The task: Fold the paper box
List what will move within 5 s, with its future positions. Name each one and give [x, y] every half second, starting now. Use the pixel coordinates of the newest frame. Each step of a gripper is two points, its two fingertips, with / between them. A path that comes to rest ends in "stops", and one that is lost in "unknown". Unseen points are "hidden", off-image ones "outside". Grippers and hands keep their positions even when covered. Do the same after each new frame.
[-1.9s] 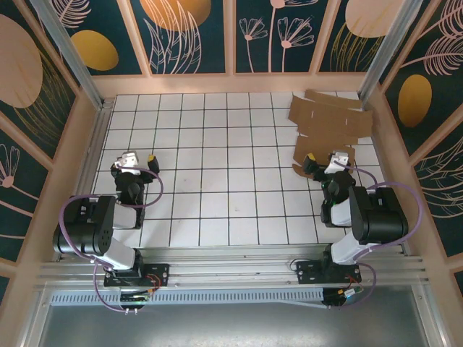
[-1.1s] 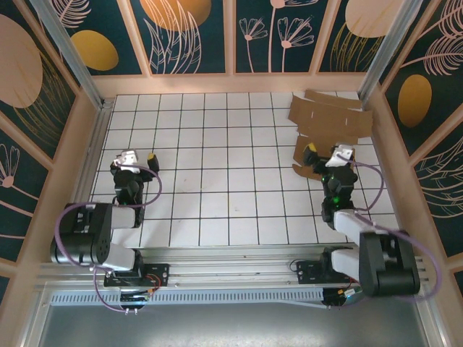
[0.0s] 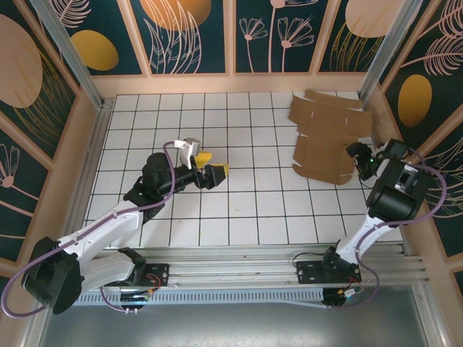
brown cardboard box: [327, 136] [323, 134] [283, 146] [244, 158] [233, 164] [233, 164] [233, 161] [234, 157] [235, 156] [234, 162] [233, 162]
robot's left gripper: [212, 155]/[227, 165] [209, 158]/[226, 167] [202, 156]/[222, 160] [196, 154]/[218, 149] [174, 146]/[192, 141] [183, 141]/[195, 138] [194, 139]/[194, 139] [195, 126]/[195, 126] [198, 130]/[198, 130] stops
robot's right gripper: [347, 151]/[355, 166] [340, 155]/[344, 159] [329, 151]/[330, 151] [270, 173]/[270, 173] [260, 180]/[260, 180] [259, 177]/[259, 177] [260, 171]/[265, 173] [255, 148]/[263, 154] [238, 144]/[260, 141] [254, 121]/[267, 100] [249, 120]/[251, 114]

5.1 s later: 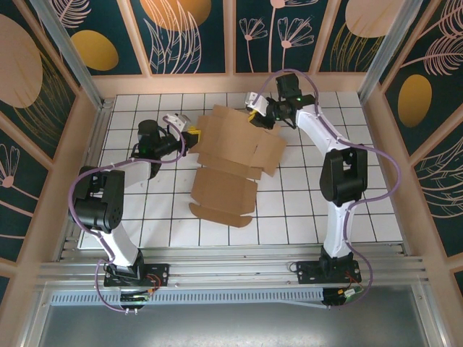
brown cardboard box: [232, 162] [235, 163] [233, 171] [233, 172] [234, 173] stops
robot's left gripper: [199, 130]/[200, 132] [176, 117]/[197, 126] [182, 143]/[192, 131] [206, 128]/[216, 124] [215, 138]/[224, 134] [219, 139]/[225, 136] [219, 138]/[225, 135] [218, 138]/[225, 135] [200, 135]/[218, 131] [198, 167]/[209, 166] [206, 155]/[216, 155]
robot's right gripper: [249, 120]/[250, 116] [247, 119]/[247, 119] [242, 143]/[242, 143] [242, 142]/[242, 142] [242, 145]/[242, 145] [238, 151]/[240, 145] [235, 121]/[248, 109] [231, 140]/[239, 135] [235, 137]/[241, 134] stops

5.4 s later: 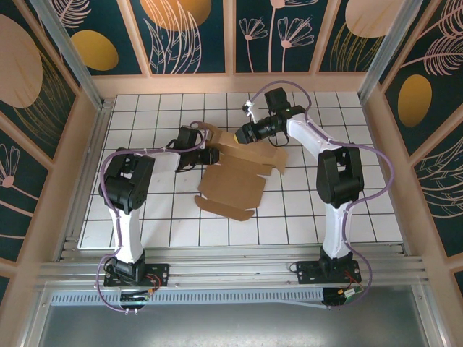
robot's left gripper: [212, 156]/[218, 156] [221, 154]/[223, 154] [228, 155]/[232, 156] [218, 157]/[228, 159] [201, 123]/[211, 124] [219, 133]/[228, 132] [224, 135]/[230, 134] [223, 137]/[232, 135] [205, 136]/[213, 135] [210, 156]/[220, 155] [226, 154]/[229, 154]

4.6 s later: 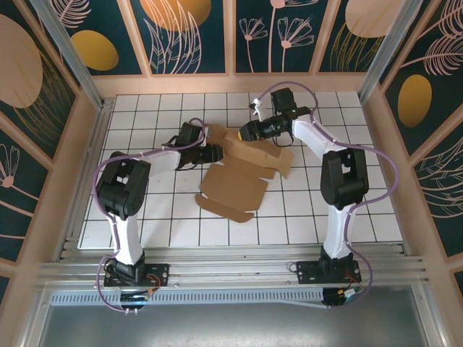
brown cardboard box: [240, 172] [240, 172] [241, 173] [240, 172] [240, 172] [241, 172] [241, 172] [243, 173] [242, 175] [238, 178] [246, 182]
robot's left gripper: [212, 155]/[221, 154] [230, 154]/[233, 154] [231, 152]/[238, 153] [206, 141]/[215, 143] [194, 122]/[208, 134] [208, 127]/[217, 140] [218, 139]/[220, 141] [226, 139]/[226, 139] [231, 152]/[231, 152] [238, 157]/[242, 159] [232, 162]/[241, 166]
robot's right gripper: [239, 136]/[247, 135] [239, 138]/[247, 136] [240, 139]/[247, 138] [241, 138]/[248, 136] [241, 138]/[248, 137] [241, 139]/[249, 137] [241, 138]/[248, 137] [242, 140]/[249, 139] [243, 136]/[252, 136] [247, 142]/[256, 141] [246, 147]/[255, 145]

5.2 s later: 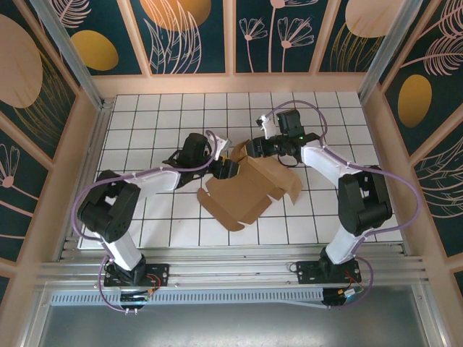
brown cardboard box: [249, 184] [249, 184] [249, 185] [250, 187] [244, 185] [236, 181] [236, 179] [236, 176] [246, 174] stops
robot's left gripper: [230, 161]/[239, 167] [211, 145]/[223, 155] [222, 146]/[230, 156] [235, 157]/[240, 165] [240, 158]/[244, 164] [242, 155]/[243, 157] [243, 153]/[244, 154] [244, 151]/[244, 151] [225, 152]/[230, 154] [216, 143]/[229, 146] [215, 112]/[228, 110]
robot's right gripper: [246, 149]/[254, 147] [246, 149]/[254, 147] [245, 149]/[254, 147] [245, 150]/[253, 148] [244, 149]/[252, 148] [246, 146]/[253, 147] [247, 142]/[255, 144] [249, 142]/[257, 144] [274, 123]/[287, 127] [284, 135]/[296, 145] [271, 143]/[285, 157]

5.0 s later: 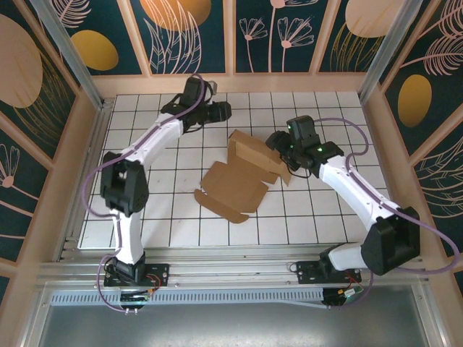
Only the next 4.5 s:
brown cardboard box: [245, 175] [248, 179] [251, 184] [252, 184] [255, 184] [261, 184] [268, 185] stops
robot's left gripper: [216, 113]/[228, 111] [228, 134]/[240, 131] [224, 137]/[238, 132] [234, 149]/[247, 145] [238, 150]/[248, 146] [242, 154]/[252, 151] [243, 155]/[253, 151] [244, 157]/[254, 153] [239, 156]/[253, 153] [242, 151]/[253, 148]
robot's right gripper: [271, 143]/[285, 157] [268, 140]/[279, 151] [267, 139]/[279, 150] [269, 146]/[282, 158] [269, 151]/[281, 162] [273, 144]/[283, 152] [277, 142]/[292, 151] [297, 166]/[311, 176] [292, 167]/[302, 174] [288, 168]/[297, 174]

